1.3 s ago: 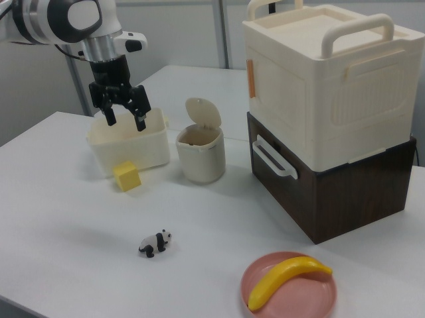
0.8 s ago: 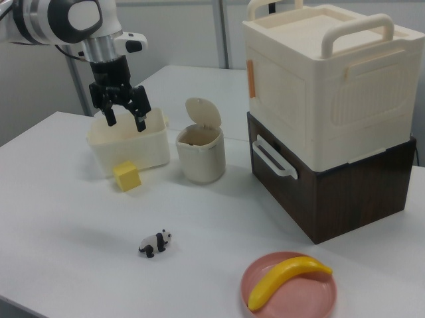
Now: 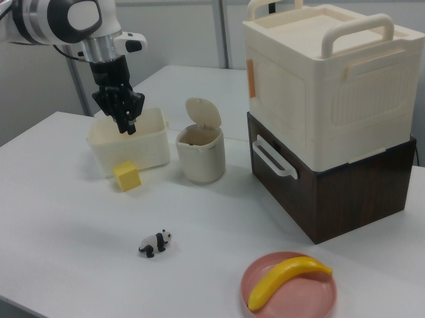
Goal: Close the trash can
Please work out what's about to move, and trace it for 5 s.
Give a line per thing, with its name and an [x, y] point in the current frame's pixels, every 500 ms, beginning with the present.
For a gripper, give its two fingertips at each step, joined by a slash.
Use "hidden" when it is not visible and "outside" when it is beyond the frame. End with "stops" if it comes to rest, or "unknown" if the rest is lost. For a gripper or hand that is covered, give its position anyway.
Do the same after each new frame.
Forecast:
beige trash can lid: [203, 113] [203, 113] [203, 113] [203, 113] [203, 113] [202, 116] [201, 121] [200, 126] [200, 132] stops
gripper: [133, 133]/[124, 132] [129, 132]/[128, 132] [152, 118]/[152, 118] [185, 100]/[185, 100] [206, 87]/[206, 87] [209, 92]/[209, 92] [207, 107]/[206, 107] [202, 128]/[201, 128] [198, 135]/[197, 135] [182, 129]/[181, 129] [150, 123]/[147, 123]

